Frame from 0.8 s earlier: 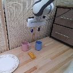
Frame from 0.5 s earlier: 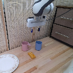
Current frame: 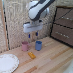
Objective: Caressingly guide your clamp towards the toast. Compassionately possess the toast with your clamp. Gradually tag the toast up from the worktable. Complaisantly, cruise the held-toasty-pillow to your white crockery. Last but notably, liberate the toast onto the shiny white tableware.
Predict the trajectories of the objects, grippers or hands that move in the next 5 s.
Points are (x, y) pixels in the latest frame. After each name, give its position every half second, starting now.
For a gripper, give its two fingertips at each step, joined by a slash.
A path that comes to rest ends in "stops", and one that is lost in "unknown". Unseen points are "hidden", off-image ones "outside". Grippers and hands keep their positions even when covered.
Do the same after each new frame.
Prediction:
golden toast piece: (32, 55) (32, 55) (32, 55) (32, 55) (32, 55) (32, 55) (32, 55) (31, 49) (28, 43) (20, 42) (12, 46)
gripper: (36, 35)/(30, 37) (34, 41)/(27, 43) (33, 46)/(27, 48) (34, 50)/(28, 52) (35, 53)/(29, 55) (36, 54)/(30, 56) (35, 55)/(31, 56) (34, 51)/(30, 52) (31, 42)/(27, 44) (23, 41)/(18, 43) (15, 45)/(9, 46)

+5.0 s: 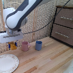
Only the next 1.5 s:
golden toast piece: (12, 46) (7, 54) (8, 61) (9, 62)
gripper: (15, 45)/(9, 46) (7, 53)/(0, 55) (8, 62)/(1, 65) (9, 63)/(3, 66)

